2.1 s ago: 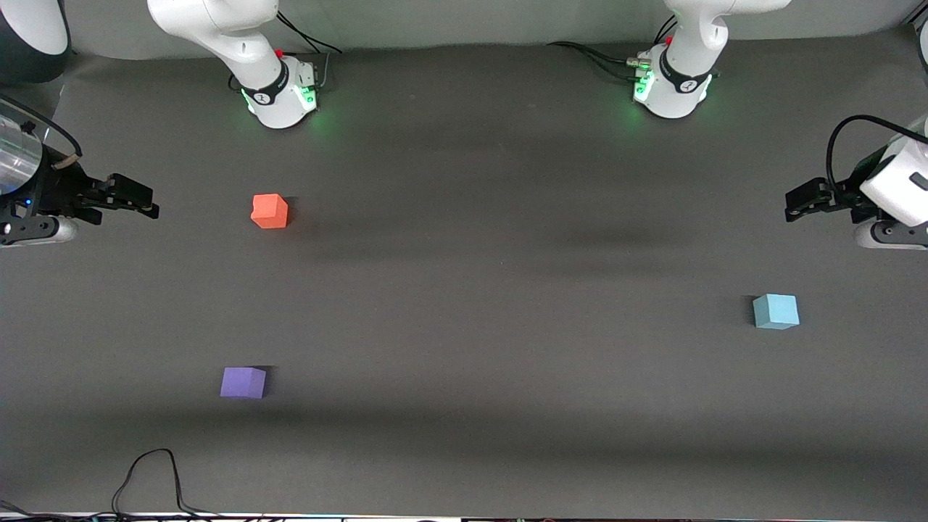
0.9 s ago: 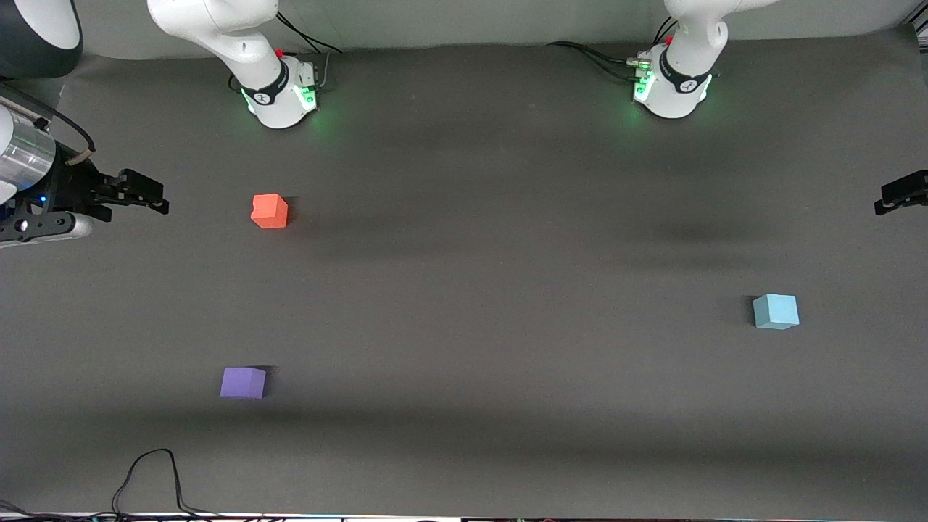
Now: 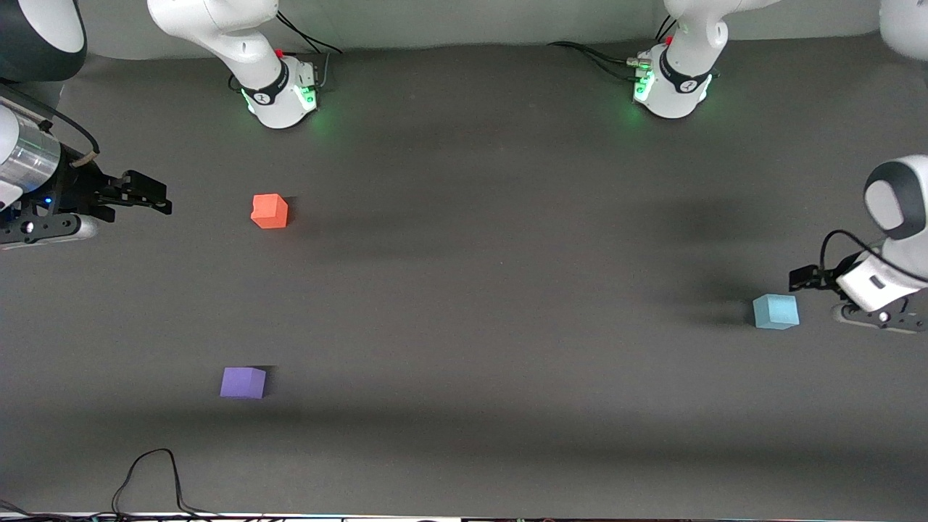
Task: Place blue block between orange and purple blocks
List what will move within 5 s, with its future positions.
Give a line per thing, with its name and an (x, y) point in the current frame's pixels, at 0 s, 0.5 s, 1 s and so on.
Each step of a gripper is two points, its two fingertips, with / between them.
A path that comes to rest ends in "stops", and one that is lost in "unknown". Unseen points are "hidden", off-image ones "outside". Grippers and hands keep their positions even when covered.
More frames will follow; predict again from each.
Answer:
light blue block: (776, 310) (776, 310) (776, 310) (781, 313) (808, 289) hidden hidden hidden (457, 273) stops
robot's left gripper: (794, 288)/(841, 295) (762, 308)/(804, 315) (758, 308)/(795, 315) (766, 312)/(791, 316) (787, 284)/(817, 288) (591, 266)/(620, 264) (458, 253)/(482, 251) (446, 270)/(468, 269) (440, 278)/(478, 274) (537, 307)/(585, 297) (718, 284)/(769, 281)
robot's right gripper: (116, 216)/(168, 209) (119, 218)/(171, 211) (123, 222)/(175, 215) (125, 224)/(177, 217) (135, 226)/(186, 217) (128, 223)/(180, 215) (134, 222)/(184, 214) (138, 223)/(188, 214) (138, 223)/(187, 214) (162, 221)/(212, 209) (313, 194)/(367, 188)

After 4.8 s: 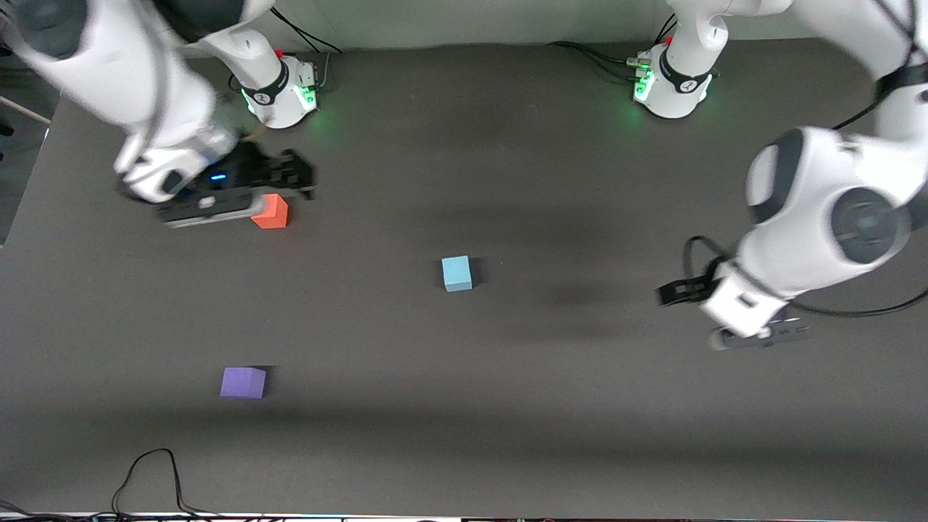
light blue block: (457, 273) (457, 273) (457, 273) (457, 273) (456, 273) (455, 273) (454, 273) (429, 256) (363, 250) (245, 266) (159, 284)
robot's left gripper: (668, 300)/(718, 294) (770, 265)/(824, 265) (781, 251)/(837, 251) (781, 249)/(838, 249) (777, 246)/(835, 246) (786, 234)/(845, 235) (788, 229)/(848, 232) stops
robot's right gripper: (256, 203)/(309, 195) (387, 193)/(439, 191) (436, 210)/(483, 207) (429, 250)/(470, 247) (433, 267)/(470, 264) (436, 272)/(470, 270) (440, 277)/(461, 276) (420, 261)/(446, 262) (365, 238)/(395, 237) (230, 262)/(260, 261) (125, 283)/(151, 282)

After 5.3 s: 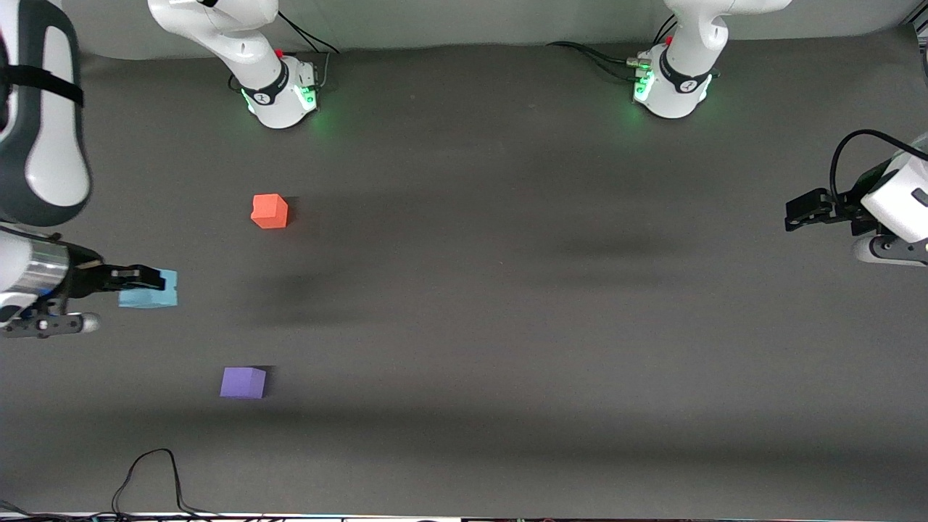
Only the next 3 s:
light blue block: (148, 289) (209, 299) (229, 293) (249, 287) stops
robot's right gripper: (139, 287)/(164, 285) (198, 296)/(221, 294) (232, 284)/(253, 282) (239, 284)/(259, 283) (225, 284)/(261, 283) (184, 266)/(226, 258) (145, 220)/(195, 208)

